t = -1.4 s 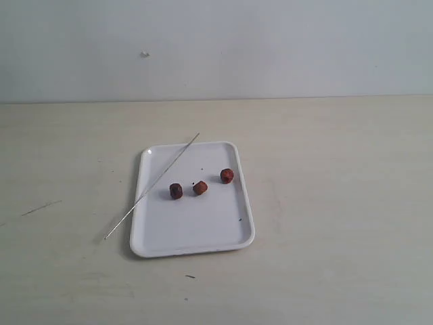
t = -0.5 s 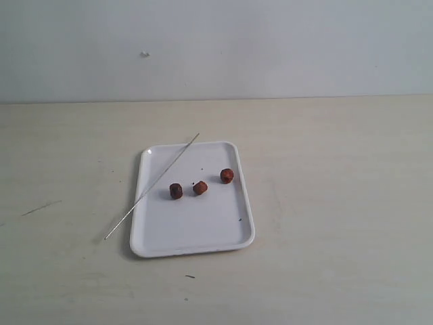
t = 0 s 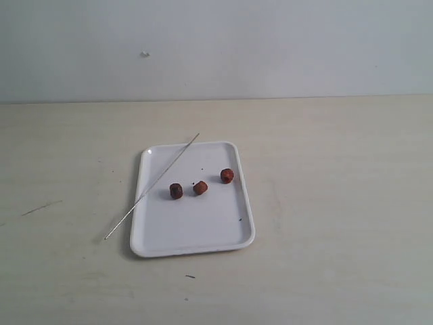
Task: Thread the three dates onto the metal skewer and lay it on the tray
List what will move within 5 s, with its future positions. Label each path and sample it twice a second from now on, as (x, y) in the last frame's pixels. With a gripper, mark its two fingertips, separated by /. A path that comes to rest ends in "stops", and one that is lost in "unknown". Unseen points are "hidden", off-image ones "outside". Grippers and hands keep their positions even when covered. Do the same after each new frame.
thin metal skewer: (152, 186) (152, 186) (152, 186) (152, 186) (152, 186) (151, 186) (146, 187) (146, 184) (134, 140) (78, 183) (46, 195)
robot's left gripper: outside (29, 51)/(29, 51) (117, 139)/(117, 139) (143, 158)/(143, 158) (144, 168)/(160, 177) (141, 175)/(155, 185) (142, 185)/(157, 195) (144, 189)/(145, 189) (132, 144)/(133, 145) (72, 189)/(73, 190) (25, 213)/(27, 215)

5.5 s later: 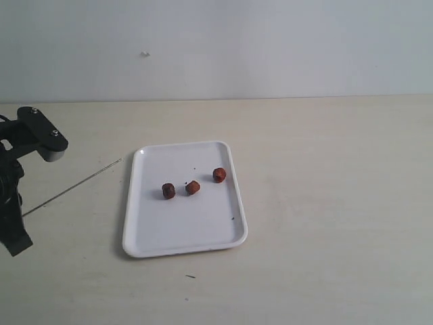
thin metal skewer: (24, 215) (21, 206) (19, 206) (19, 211) (15, 210) (13, 212) (10, 214) (10, 216) (11, 216) (12, 217) (15, 215)
robot's left gripper: (3, 229)/(5, 231) outside/(1, 217) outside outside outside outside outside outside outside outside outside
robot's right gripper: outside (236, 55)/(237, 51) (313, 111)/(312, 108) (205, 141)/(200, 126) (192, 175)/(183, 149) (170, 190)/(159, 166) (176, 197)/(165, 173) (178, 204)/(167, 181) (175, 200)/(165, 180) (174, 199)/(167, 184) (173, 196)/(167, 181)

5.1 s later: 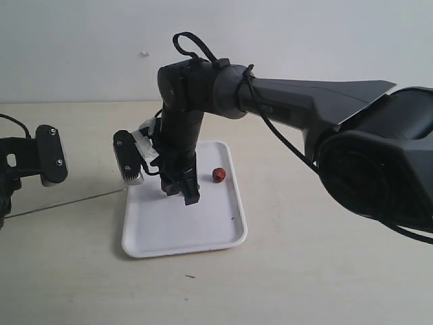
thin metal skewer: (16, 215) (27, 210) (39, 206) (50, 202) (57, 198) (59, 199) (63, 198) (67, 199) (73, 205) (77, 207) (77, 207)
dark red date: (168, 187) (170, 180) (172, 173) (175, 166) (177, 168) (177, 168) (177, 168) (177, 167) (178, 166) stops
robot's left gripper: outside (1, 216)/(1, 217) (32, 208)/(33, 210) (40, 205)/(41, 207) (47, 203)/(47, 204) (55, 207)/(55, 208) (56, 201)/(56, 202) (52, 205)/(53, 206) (53, 214)/(54, 215) (65, 217)/(65, 218) (65, 217)/(65, 218)
robot's right gripper: (173, 194)/(167, 179) (171, 188)/(167, 172) (173, 170)/(168, 154) (178, 173)/(173, 157) (182, 176)/(177, 160) (182, 176)/(177, 161) (181, 177)/(176, 161) (182, 177)/(176, 161) (184, 176)/(178, 160) stops

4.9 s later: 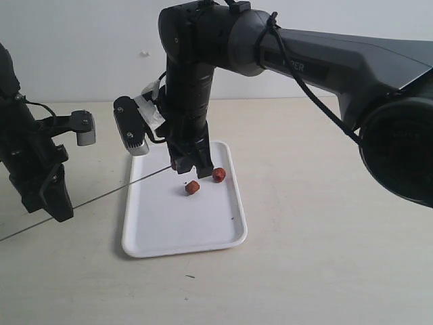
thin metal skewer: (77, 207) (78, 207) (79, 205) (79, 206) (80, 206) (85, 204) (86, 204) (88, 201) (85, 200) (76, 203) (63, 201)
dark red date: (177, 164) (180, 162) (179, 162) (173, 166) (161, 173) (154, 175) hidden hidden (138, 172) (129, 175) (115, 175)
robot's left gripper: (65, 217)/(65, 218) (65, 217)/(65, 218) (68, 216)/(68, 217) (68, 216)/(68, 217) (70, 215)/(70, 216) (77, 214)/(77, 215) (79, 213)/(79, 214) (84, 208)/(84, 209) (92, 201)/(92, 202) (81, 208)/(81, 209) (60, 204)/(61, 205)
robot's right gripper: (183, 173)/(176, 158) (187, 171)/(180, 156) (186, 172)/(179, 156) (179, 176)/(172, 160) (165, 183)/(158, 169) (159, 184)/(152, 170) (146, 190)/(139, 175) (160, 190)/(149, 158) (171, 137)/(171, 102) (201, 148)/(214, 119) (211, 172)/(215, 143)

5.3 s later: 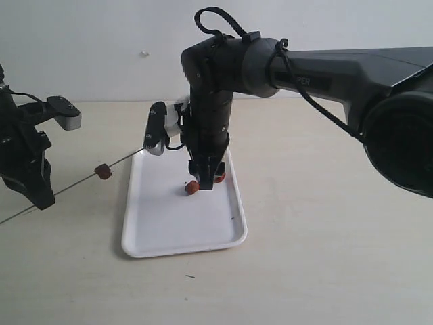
thin metal skewer: (52, 196) (55, 193) (57, 192) (58, 192) (58, 192) (62, 189) (68, 186) (69, 185) (71, 183) stops
dark red date: (103, 171) (106, 167) (108, 166) (108, 165) (108, 165) (112, 165) (118, 164) (119, 164) (121, 162) stops
robot's left gripper: (46, 204)/(47, 205) (50, 200)/(50, 201) (53, 199)/(53, 200) (53, 199)/(54, 200) (53, 199)/(54, 200) (54, 199)/(54, 200) (61, 193)/(61, 194) (62, 192)/(62, 193) (64, 191)/(64, 192) (67, 189)/(68, 190) (68, 189)/(68, 190)
robot's right gripper: (205, 185)/(206, 156) (181, 184)/(202, 163) (179, 194)/(205, 178) (177, 200)/(202, 185) (185, 195)/(195, 189) (202, 162)/(209, 155) (207, 150)/(207, 140) (179, 148)/(176, 133) (181, 144)/(177, 130) (182, 141)/(177, 126) (179, 145)/(174, 130)

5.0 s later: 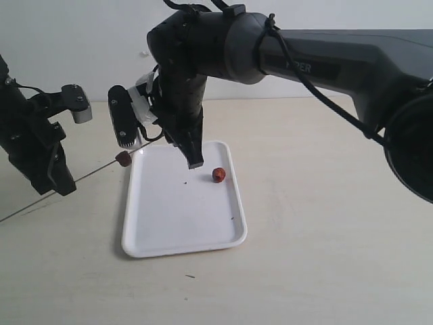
dark red date: (123, 159) (124, 158) (126, 157) (125, 157) (125, 156) (126, 156) (126, 156) (127, 155) stops
robot's left gripper: (68, 189)/(68, 190) (71, 188)/(71, 189) (71, 188)/(71, 189) (71, 188)/(71, 189) (71, 188)/(72, 189) (72, 188)/(72, 189) (72, 188)/(72, 189) (74, 188)/(74, 189) stops
robot's right gripper: (179, 145)/(174, 130) (179, 140)/(174, 125) (181, 135)/(176, 120) (181, 141)/(177, 126) (178, 139)/(173, 125) (179, 135)/(175, 121) (175, 141)/(171, 126) (153, 147)/(147, 133) (146, 161)/(135, 133) (165, 158)/(155, 121) (211, 145)/(209, 109)

